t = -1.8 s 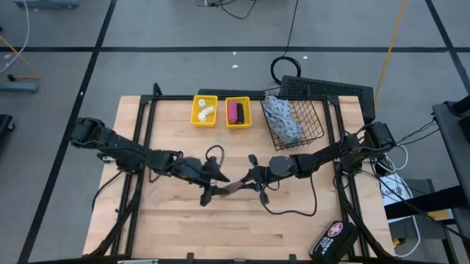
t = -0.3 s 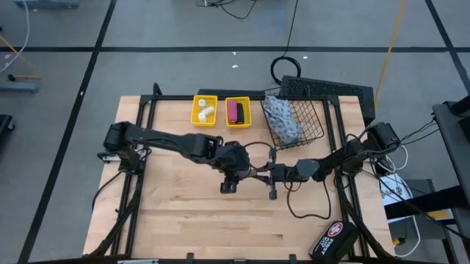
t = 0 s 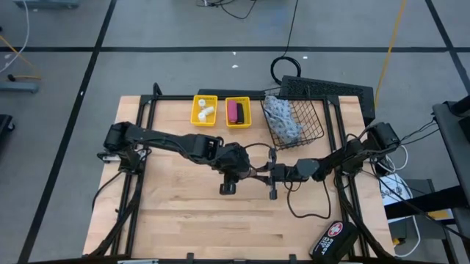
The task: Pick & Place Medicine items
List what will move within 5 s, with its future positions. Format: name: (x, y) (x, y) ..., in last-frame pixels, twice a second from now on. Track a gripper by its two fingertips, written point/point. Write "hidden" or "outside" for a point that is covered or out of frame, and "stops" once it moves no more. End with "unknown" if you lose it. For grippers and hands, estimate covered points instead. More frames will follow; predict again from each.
brown bandage roll: (249, 173) (247, 161) (245, 103) (245, 108) (245, 112) stops
robot's left gripper: (242, 170)/(242, 178) (242, 162)/(242, 164) (244, 108)/(246, 109) (243, 111)/(245, 111) (240, 109)/(248, 109) (244, 104)/(250, 103) (197, 101)/(202, 116) (186, 121)/(188, 137) (180, 123)/(184, 139) (183, 132)/(183, 147) (186, 136)/(187, 153)
robot's right gripper: (249, 175)/(249, 173) (262, 167)/(263, 158) (281, 160)/(282, 149) (281, 160)/(282, 150) (280, 162)/(281, 152) (280, 162)/(281, 152) (288, 155)/(289, 146) (297, 144)/(298, 134) (296, 143)/(298, 134) (299, 139)/(301, 130) (292, 156)/(292, 148)

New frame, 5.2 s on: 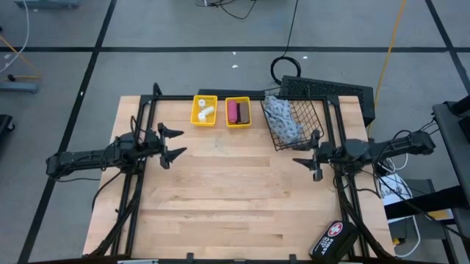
robot's right gripper: (293, 158)/(293, 149) (292, 168)/(291, 160) stops

